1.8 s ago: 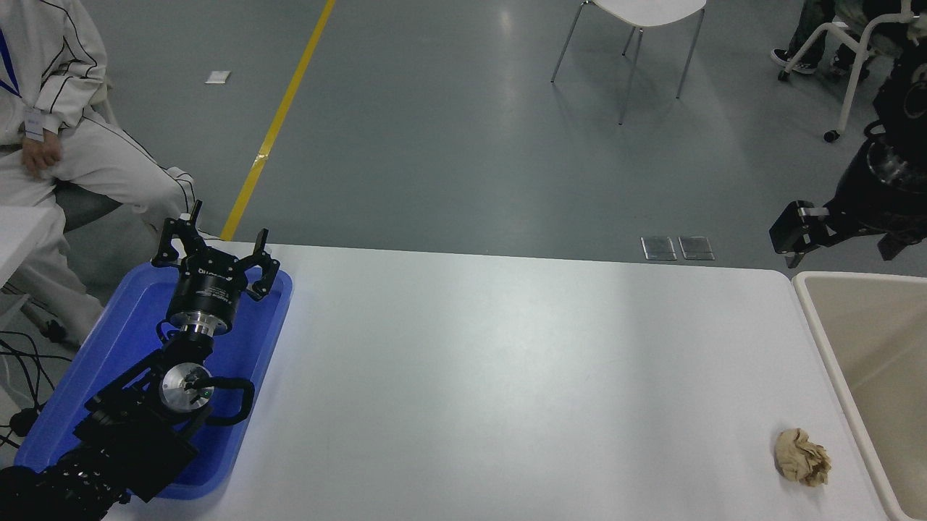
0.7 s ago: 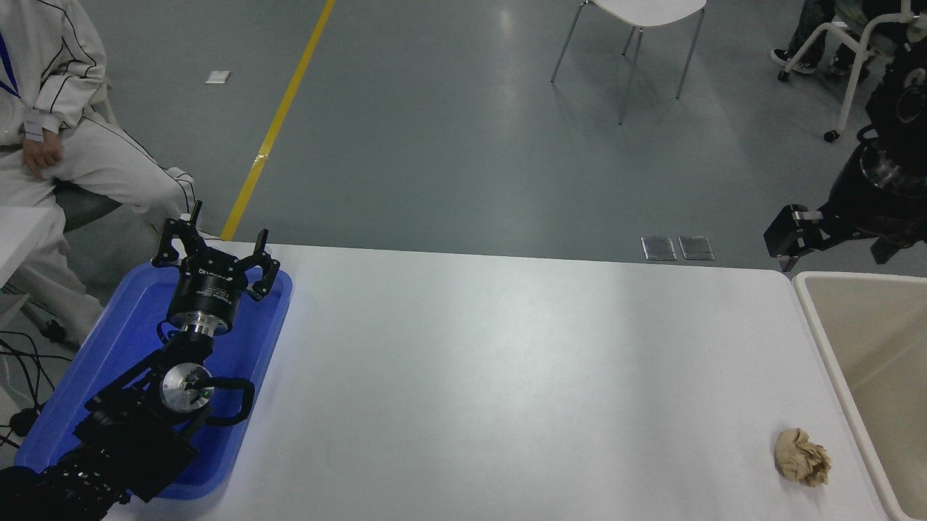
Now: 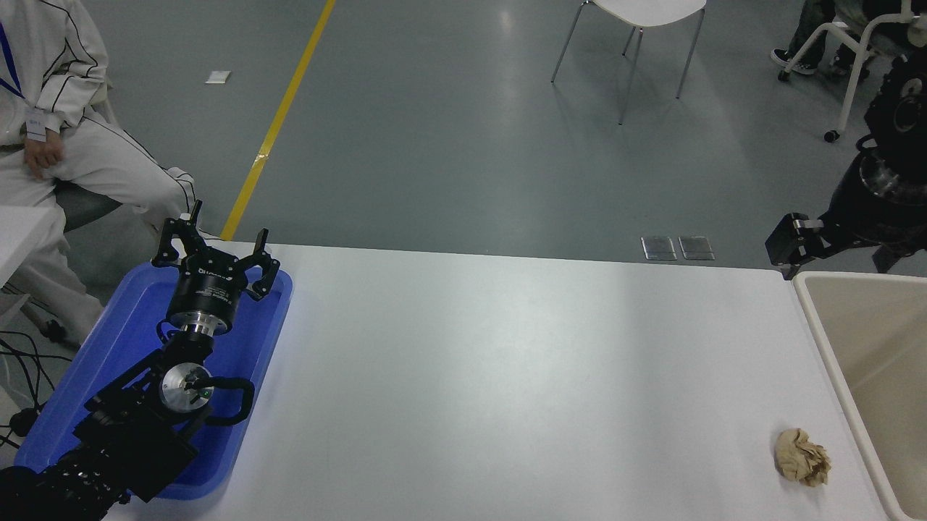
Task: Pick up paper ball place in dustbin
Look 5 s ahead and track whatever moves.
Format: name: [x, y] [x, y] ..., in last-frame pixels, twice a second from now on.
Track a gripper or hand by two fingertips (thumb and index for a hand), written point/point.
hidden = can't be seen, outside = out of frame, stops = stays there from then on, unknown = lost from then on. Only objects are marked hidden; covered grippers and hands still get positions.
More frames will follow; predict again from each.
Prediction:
robot's right gripper: [791, 272]/[878, 266] [773, 295]/[857, 292] [774, 344]/[854, 345] [781, 379]/[856, 380] [788, 415]/[860, 420] [805, 440]/[878, 449] [787, 435]/[857, 449] [779, 446]/[848, 462] [783, 463]/[807, 470] [793, 470]/[793, 470] [802, 448]/[802, 448]

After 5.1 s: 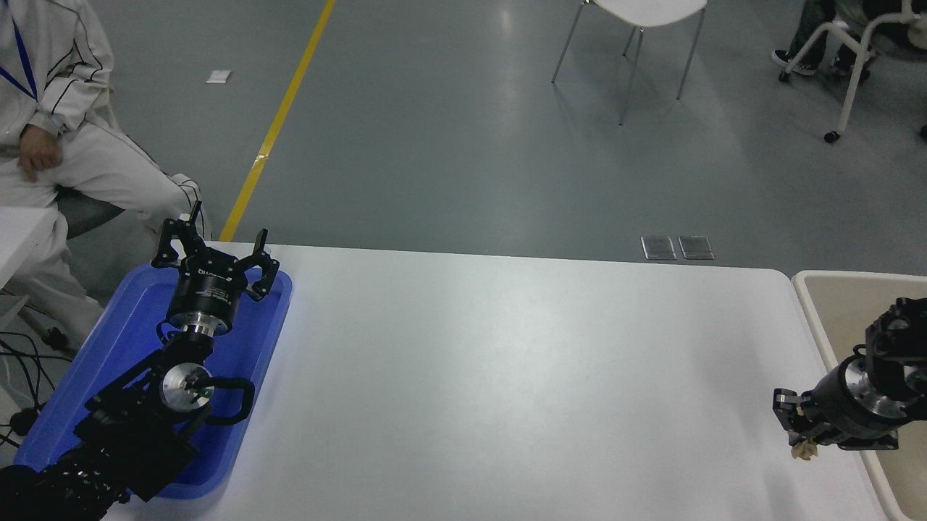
crumpled brown paper ball: [807, 436] [800, 383] [807, 315] [839, 308] hidden hidden hidden hidden hidden hidden hidden
human hand on the right: [23, 162]/[35, 181] [23, 162]/[35, 181] [22, 164]/[33, 182] [25, 165]/[36, 184] [36, 165]/[52, 184] [55, 166]/[70, 185] [62, 171]/[76, 189] [54, 177]/[69, 195] stops
robot's right gripper: [802, 442]/[802, 442] [794, 394]/[794, 394] [800, 323]/[800, 323] [829, 316]/[829, 316] outside outside outside outside outside outside outside

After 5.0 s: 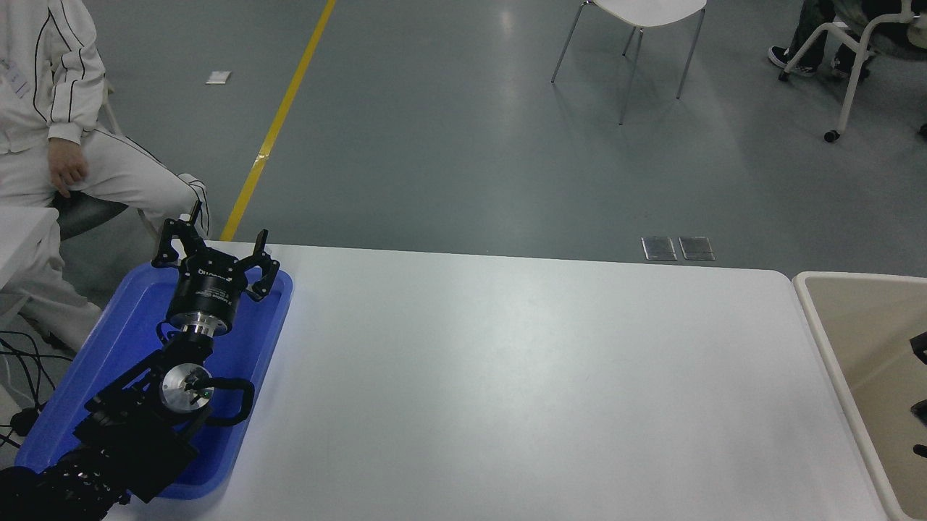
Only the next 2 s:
human hand on the right: [54, 178]/[68, 197] [51, 179]/[65, 198] [57, 144]/[70, 161] [81, 91]/[96, 105] [91, 68]/[104, 80]
human hand on the left: outside outside [38, 177]/[52, 196] [34, 198]/[47, 205] [77, 177]/[75, 198]
robot's right gripper: outside outside [868, 251]/[840, 303] [795, 232]/[748, 272] [779, 233]/[727, 266]

